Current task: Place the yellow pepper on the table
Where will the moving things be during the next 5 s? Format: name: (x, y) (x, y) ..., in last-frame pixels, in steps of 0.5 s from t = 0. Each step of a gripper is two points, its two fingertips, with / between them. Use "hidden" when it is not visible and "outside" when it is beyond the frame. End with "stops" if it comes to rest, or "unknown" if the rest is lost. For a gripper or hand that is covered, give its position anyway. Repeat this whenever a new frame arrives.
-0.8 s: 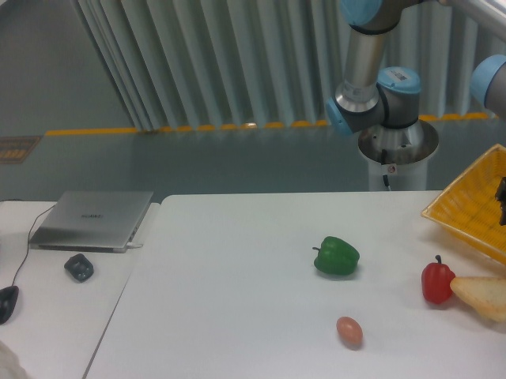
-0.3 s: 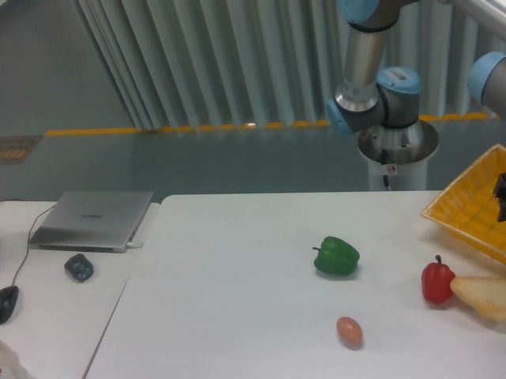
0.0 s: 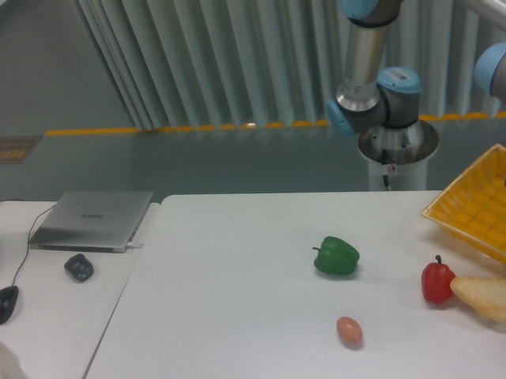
gripper: outside outside outside outside outside outside outside outside outside outside (497, 277)/(480, 274)

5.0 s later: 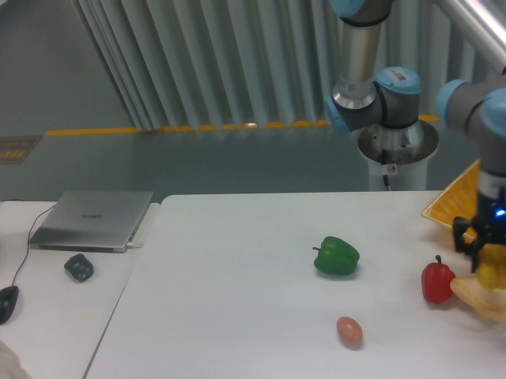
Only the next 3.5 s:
yellow bell pepper: (493, 266) (449, 287) (431, 300) (418, 310) stops
gripper: (497, 277)/(480, 274) (458, 295)/(442, 291) (435, 310)/(418, 306) (429, 319)/(413, 315) (447, 314)/(403, 303) (468, 282)/(428, 261) (496, 269)/(463, 239) (497, 281)/(470, 246)

